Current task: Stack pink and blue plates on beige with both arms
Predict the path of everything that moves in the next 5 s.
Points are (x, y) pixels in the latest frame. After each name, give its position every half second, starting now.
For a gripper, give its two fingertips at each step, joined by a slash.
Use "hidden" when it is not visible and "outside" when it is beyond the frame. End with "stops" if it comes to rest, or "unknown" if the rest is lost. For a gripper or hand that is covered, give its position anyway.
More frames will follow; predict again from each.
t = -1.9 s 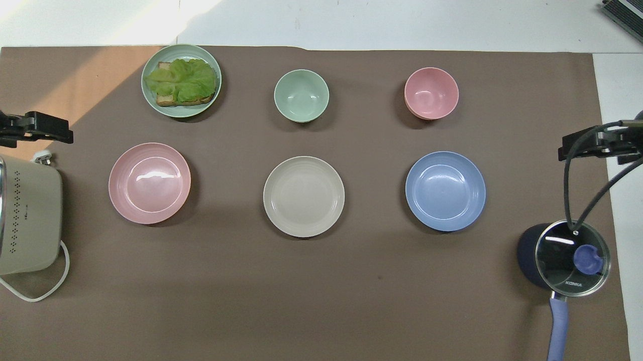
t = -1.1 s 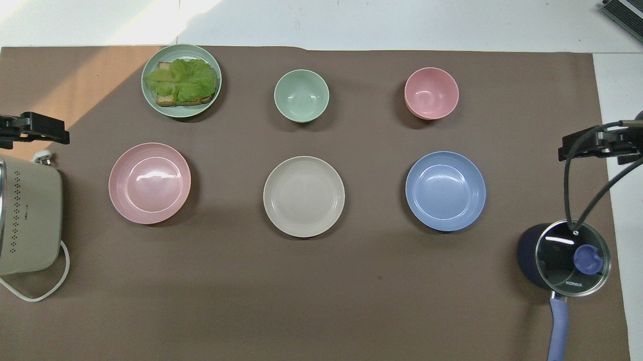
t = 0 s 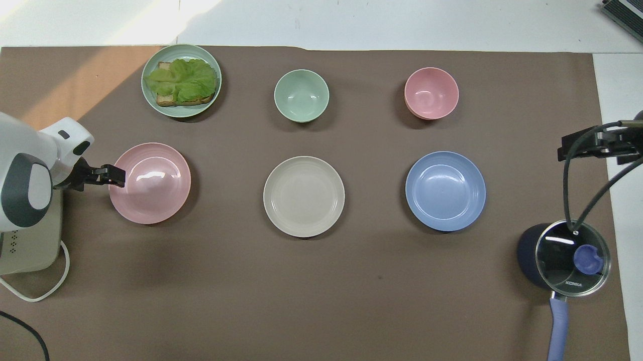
pink plate: (150, 183) (150, 183) (155, 188) (166, 191) (235, 191) (292, 194) (303, 196) stops
robot's left gripper: (119, 182)/(81, 186) (127, 198)/(91, 203) (124, 199)/(110, 202) (117, 202)/(115, 202) (187, 192)/(185, 192) (258, 197)/(256, 198) (249, 182)/(220, 190) (147, 157)/(106, 163) (74, 146)/(21, 150) stops
robot's right gripper: (619, 157)/(563, 155) (619, 158)/(563, 155) (619, 158)/(563, 155) (619, 158)/(563, 156) (620, 158)/(563, 156) (620, 159)/(563, 156) (620, 159)/(563, 156) (619, 160)/(563, 157) (618, 158)/(561, 155) (603, 166)/(553, 161) (544, 175)/(504, 173)

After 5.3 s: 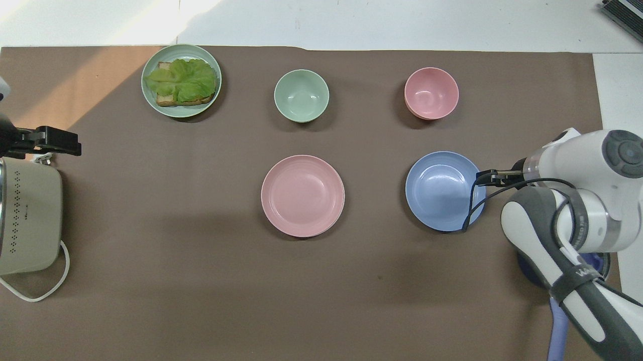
blue plate: (445, 191) (445, 191) (442, 187) (425, 176) (366, 175) (318, 184) (305, 190) stops
robot's right gripper: (519, 183)/(482, 182) (497, 193)/(471, 192) (480, 192)/(479, 192) (472, 178)/(471, 177) (408, 180)/(407, 179) (354, 195)/(352, 195) (347, 196)/(346, 196) (348, 199)/(339, 197) (366, 199)/(332, 190) (466, 160)/(426, 148) (556, 155)/(510, 144)

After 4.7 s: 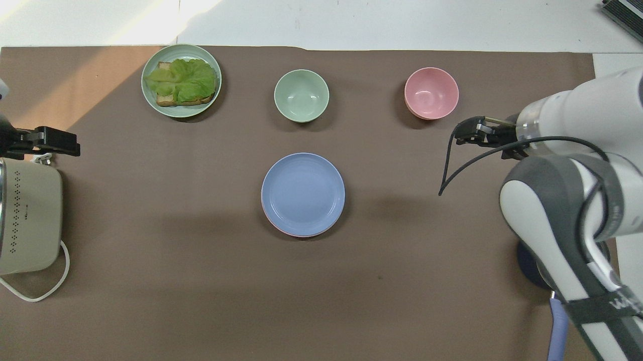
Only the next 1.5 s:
robot's right gripper: (506, 153)/(465, 140) (614, 158)/(559, 149) (625, 172)/(566, 167) (623, 174)/(564, 169)

